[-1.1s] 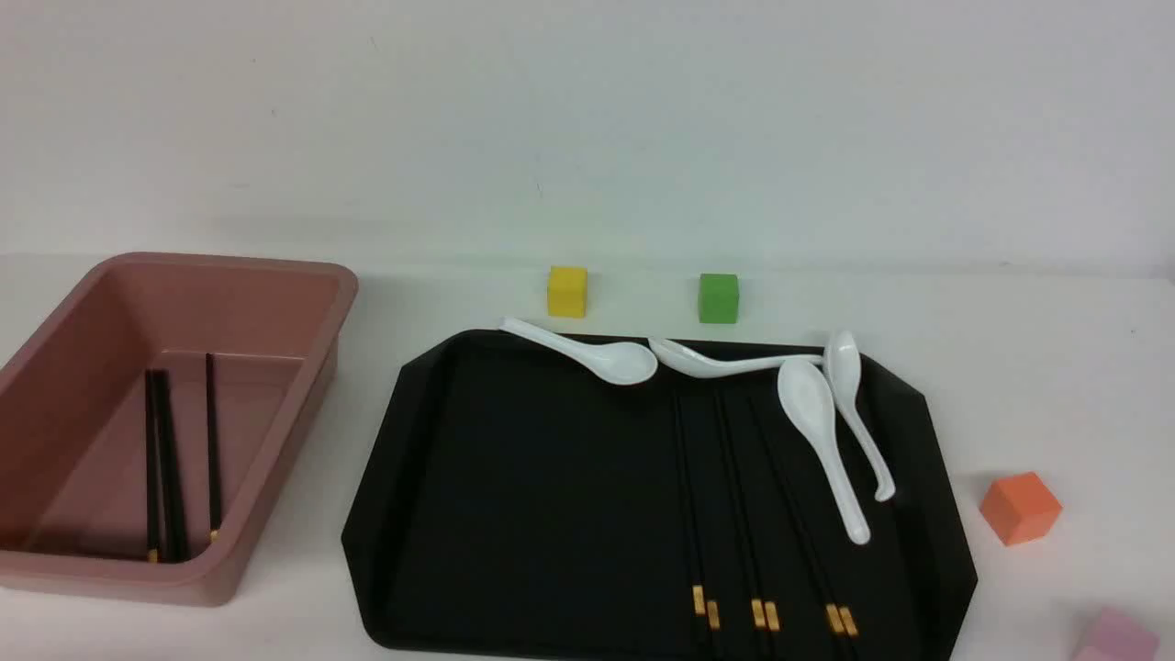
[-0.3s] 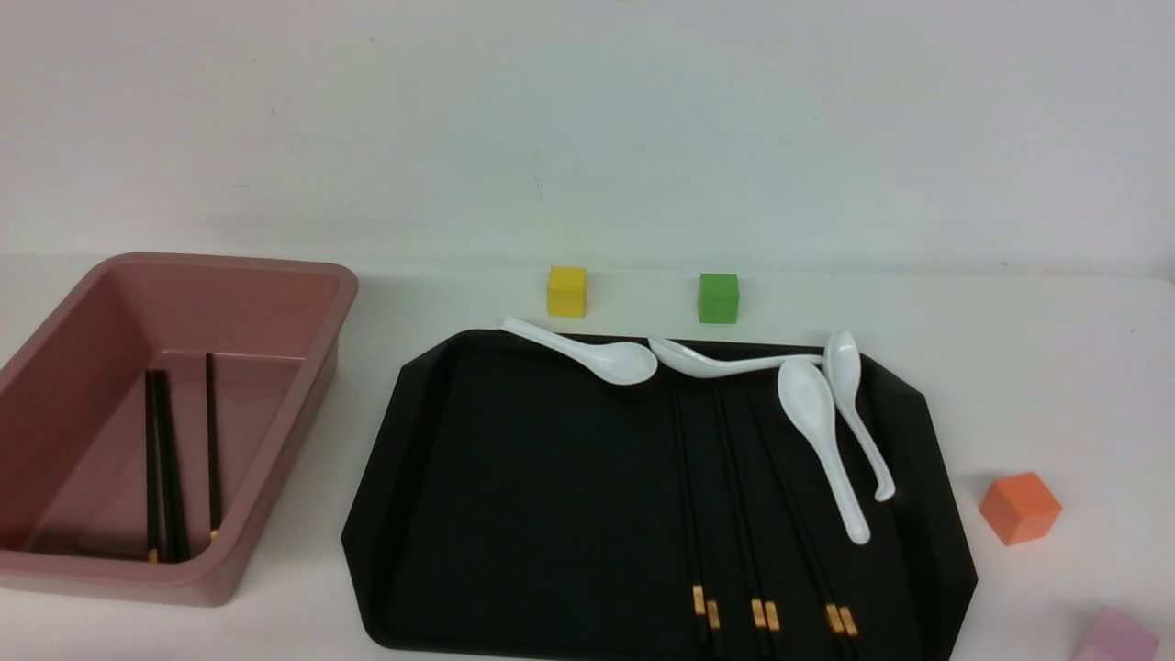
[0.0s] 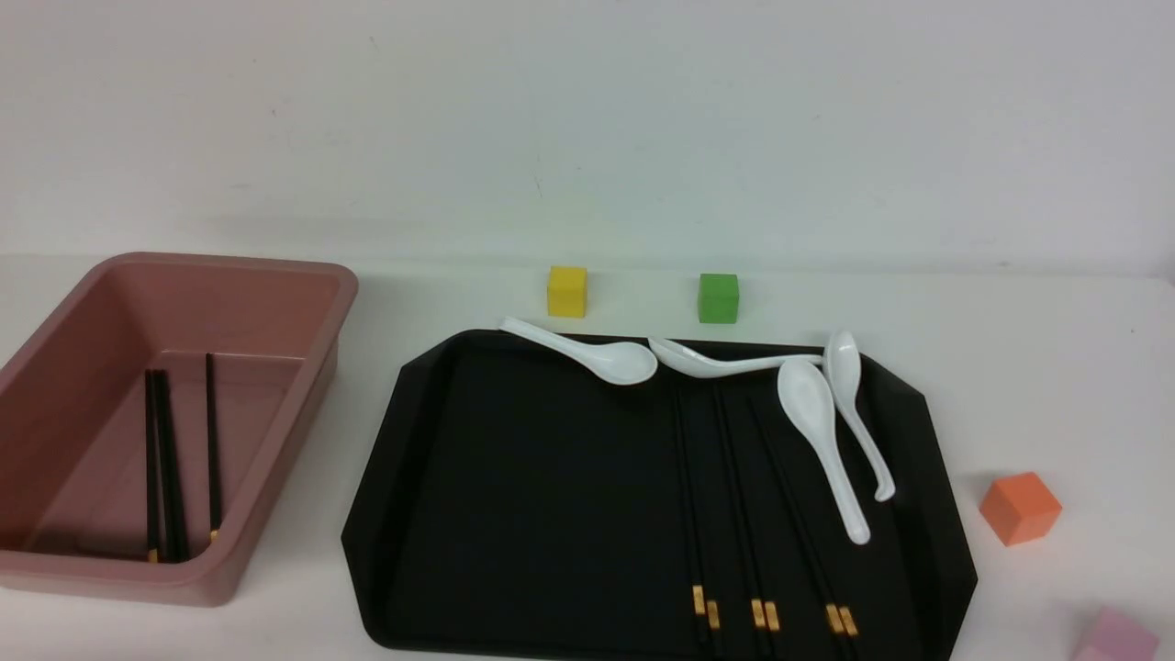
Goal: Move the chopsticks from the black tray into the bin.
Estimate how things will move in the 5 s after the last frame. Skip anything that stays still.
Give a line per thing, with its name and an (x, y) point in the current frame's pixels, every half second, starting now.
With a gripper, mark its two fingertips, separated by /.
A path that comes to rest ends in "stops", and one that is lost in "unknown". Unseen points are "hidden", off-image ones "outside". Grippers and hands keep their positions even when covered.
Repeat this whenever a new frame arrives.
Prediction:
pair of black chopsticks with gold bands: (692, 521) (692, 521) (692, 521) (692, 521) (692, 521) (692, 521) (624, 462) (539, 387) (454, 312) (225, 303) (176, 419)
robot's right gripper: outside outside outside (1051, 659)/(1053, 659) (730, 586)/(755, 581) (682, 558)/(734, 551) (687, 575)/(723, 570) (739, 570)/(760, 565) (564, 429)/(586, 428) (107, 342)/(128, 342) (157, 351)/(188, 348)

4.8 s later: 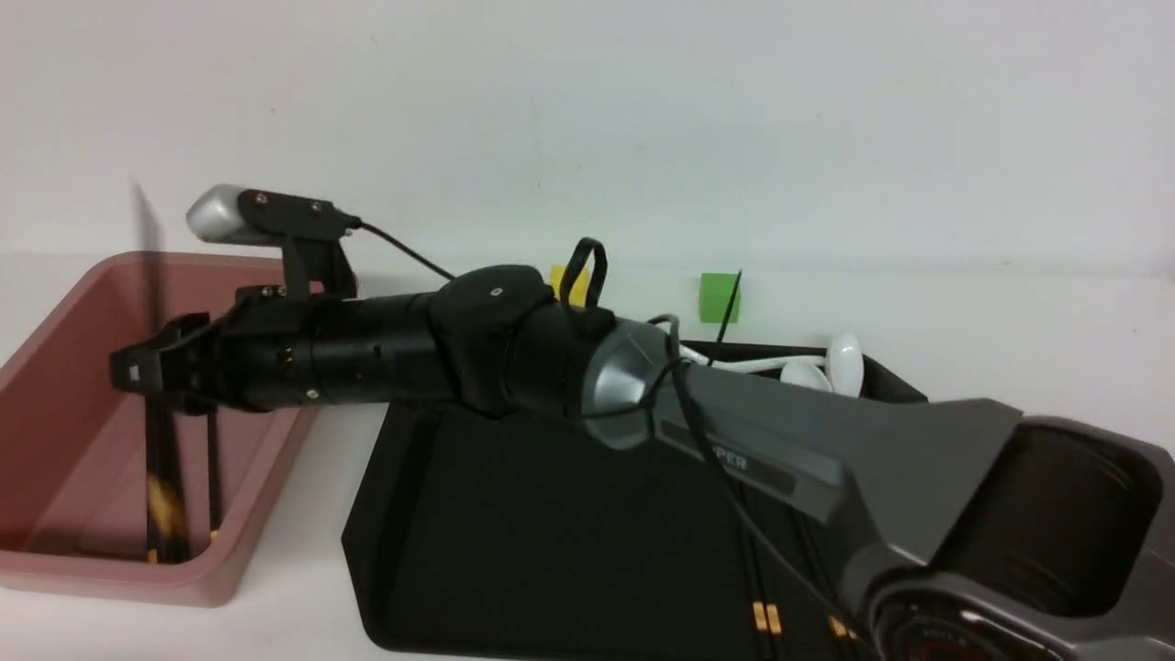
pair of black chopsticks with gold bands: (156, 375) (196, 463) stops
robot's right gripper: (119, 368)/(155, 365) (293, 253)/(302, 252) outside outside (1149, 415)/(1152, 413) (1113, 487)/(1118, 484) outside outside outside stops

